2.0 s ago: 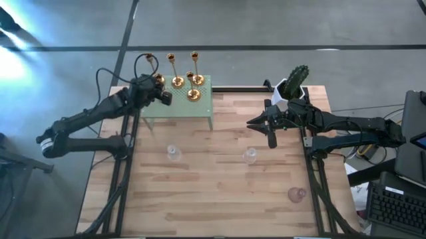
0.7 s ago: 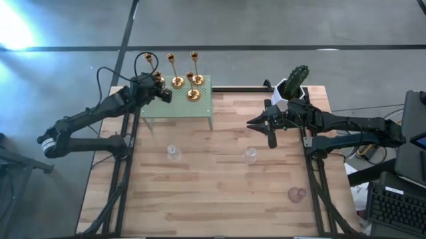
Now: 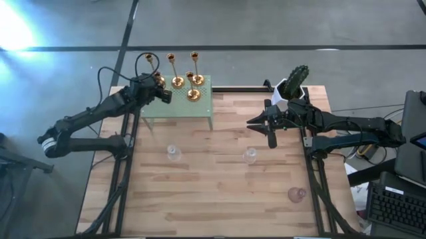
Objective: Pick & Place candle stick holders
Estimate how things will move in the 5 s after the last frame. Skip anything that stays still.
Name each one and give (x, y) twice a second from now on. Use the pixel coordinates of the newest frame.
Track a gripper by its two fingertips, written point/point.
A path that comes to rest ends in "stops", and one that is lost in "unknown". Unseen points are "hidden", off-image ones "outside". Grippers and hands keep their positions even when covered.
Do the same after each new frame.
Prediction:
robot's left gripper: (159, 83)/(163, 84) (153, 83)/(161, 86) (157, 98)/(163, 102) (181, 106)/(183, 113) (184, 98)/(189, 105) (187, 91)/(192, 98) (188, 85)/(194, 91) (190, 85)/(194, 89) (191, 84)/(192, 85) stops

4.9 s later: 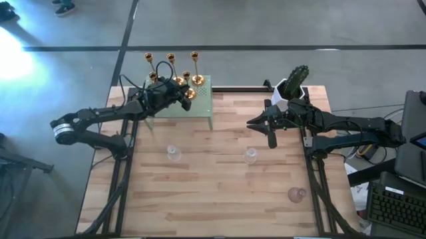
robot's left gripper: (188, 86)/(189, 86) (189, 86)/(189, 86) (189, 86)/(190, 86) (190, 85)/(190, 86) (189, 85)/(191, 86) (187, 84)/(192, 88) (182, 85)/(187, 90) (186, 96)/(190, 102) (173, 120)/(176, 126) (151, 108)/(157, 113) (147, 98)/(155, 102)

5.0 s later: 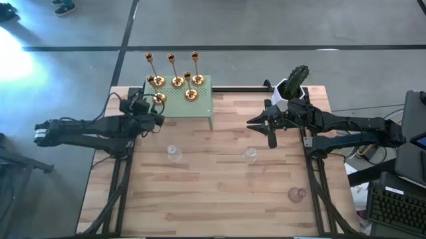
robot's left gripper: (147, 98)/(155, 102) (150, 99)/(158, 102) (151, 93)/(159, 96) (155, 91)/(160, 92) (159, 91)/(160, 91) (161, 92)/(162, 92) (175, 119)/(175, 121) (189, 149)/(188, 150) (170, 152)/(170, 153) (166, 157)/(167, 159) (168, 155)/(171, 161)

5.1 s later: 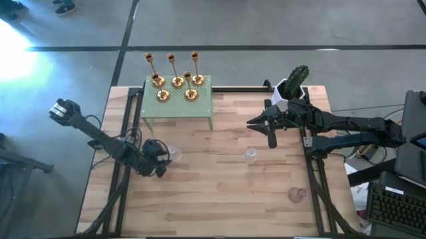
clear glass candle holder: (174, 153) (174, 153) (174, 153) (174, 153) (174, 151) (174, 151) (167, 137) (158, 120) (150, 113) (148, 110) (149, 108)
robot's left gripper: (168, 154)/(172, 161) (168, 147)/(174, 156) (170, 146)/(175, 155) (171, 145)/(176, 155) (174, 147)/(176, 151) (175, 148)/(177, 152) (177, 141)/(179, 145) (156, 114)/(160, 116) (146, 102)/(150, 103) (145, 103)/(150, 104) (145, 100)/(149, 100)

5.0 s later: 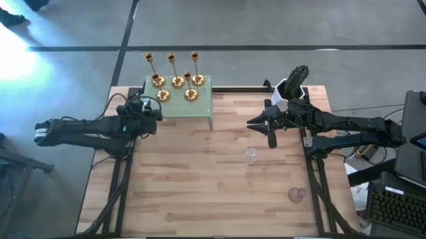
robot's left gripper: (145, 100)/(149, 100) (146, 100)/(150, 100) (148, 101)/(152, 102) (146, 101)/(153, 102) (146, 99)/(154, 101) (143, 99)/(152, 101) (146, 107)/(154, 111) (165, 129)/(167, 135) (178, 144)/(174, 153) stops
robot's right gripper: (247, 126)/(247, 123) (247, 126)/(247, 123) (247, 126)/(247, 123) (247, 127)/(247, 123) (247, 126)/(247, 123) (247, 127)/(247, 123) (247, 126)/(247, 124) (247, 126)/(247, 123) (248, 125)/(248, 122) (248, 124)/(248, 121) (249, 134)/(248, 132)

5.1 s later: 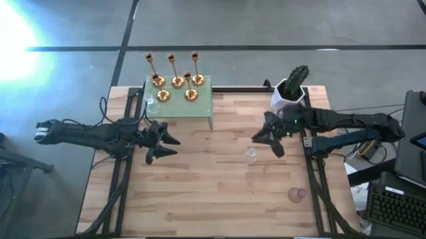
robot's right gripper: (252, 141)/(251, 139) (286, 155)/(286, 154) (301, 173)/(301, 172) (304, 185)/(305, 184) (304, 194)/(306, 191) (303, 194)/(304, 191) (304, 188)/(306, 186) (303, 192)/(305, 189) (304, 190)/(306, 188) (303, 193)/(304, 192) (289, 189)/(289, 189)

